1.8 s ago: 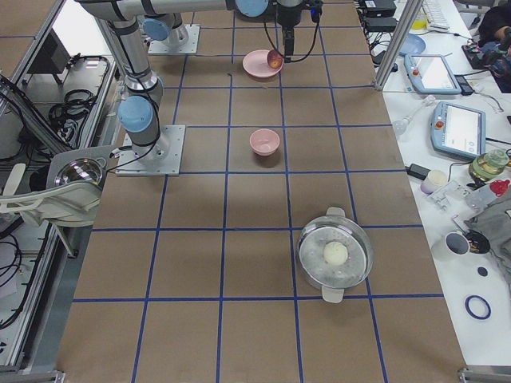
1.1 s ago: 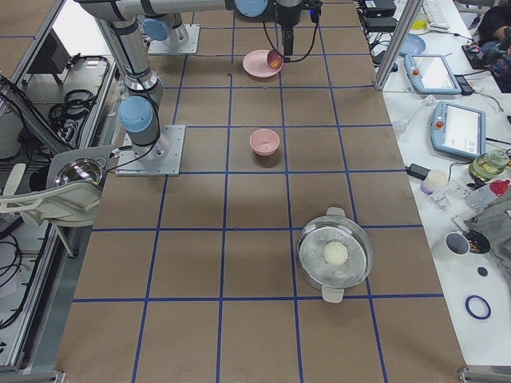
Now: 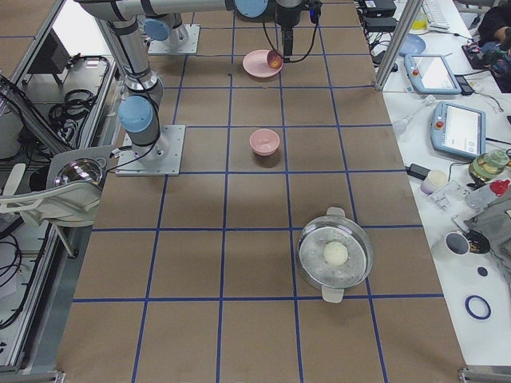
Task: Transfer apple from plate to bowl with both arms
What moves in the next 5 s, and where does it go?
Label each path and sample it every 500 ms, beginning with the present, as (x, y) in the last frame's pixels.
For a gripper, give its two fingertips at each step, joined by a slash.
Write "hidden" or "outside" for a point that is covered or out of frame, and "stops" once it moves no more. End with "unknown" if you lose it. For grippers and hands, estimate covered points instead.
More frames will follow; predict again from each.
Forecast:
red apple: (275, 59) (275, 59) (275, 59) (275, 59) (275, 59) (275, 59) (275, 56) (275, 46) (278, 25) (279, 21) (281, 19)
left gripper: outside outside outside outside outside (276, 65)/(275, 56) (276, 62)/(275, 53) (276, 52)/(276, 43) (279, 31)/(278, 22) (279, 28)/(279, 19) (280, 26)/(280, 16)
right gripper: (287, 62)/(287, 57) (287, 63)/(287, 58) (287, 63)/(287, 58) (287, 63)/(287, 58) (287, 63)/(287, 58) (287, 63)/(287, 58) (286, 63)/(286, 59) (286, 64)/(286, 59) (286, 64)/(286, 59) (279, 96)/(281, 90) (273, 130)/(276, 123)

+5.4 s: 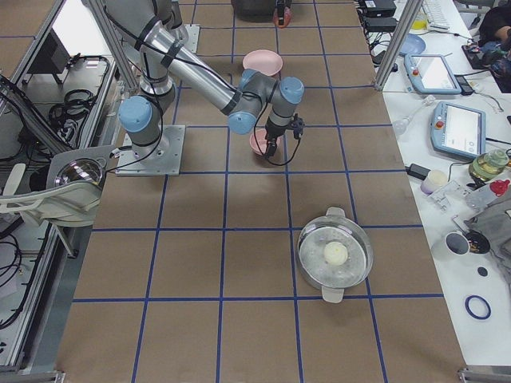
red apple: (282, 17) (282, 17) (282, 17) (281, 18) (280, 19) (279, 20) hidden hidden (273, 76) (270, 85) (267, 92)
small pink bowl: (264, 142) (267, 136) (270, 131) (269, 121) (268, 110) (266, 99) stops
left gripper: (281, 24)/(281, 14) (281, 24)/(281, 14) (281, 24)/(281, 14) (280, 25)/(280, 15) (279, 26)/(279, 16) (278, 27)/(278, 18) (277, 39)/(277, 29) (276, 58)/(276, 48) (275, 81)/(274, 71) (272, 91)/(271, 81) (270, 98)/(268, 88)
right gripper: (267, 157)/(271, 149) (270, 150)/(274, 145) (273, 144)/(276, 140) (274, 133)/(276, 130) (274, 123)/(276, 119) (274, 112)/(276, 108) (286, 93)/(288, 88) (290, 76)/(292, 70) (288, 60)/(291, 55) (288, 65)/(291, 59) (288, 69)/(290, 63)

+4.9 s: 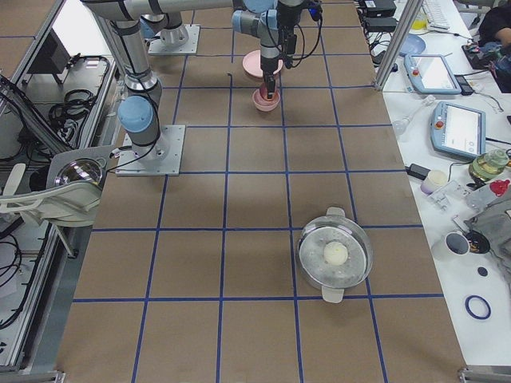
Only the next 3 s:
right gripper: (288, 69)/(291, 63) (286, 69)/(289, 64) (284, 70)/(286, 64) (282, 70)/(284, 65) (279, 66)/(282, 61) (276, 62)/(279, 57) (275, 60)/(277, 54)

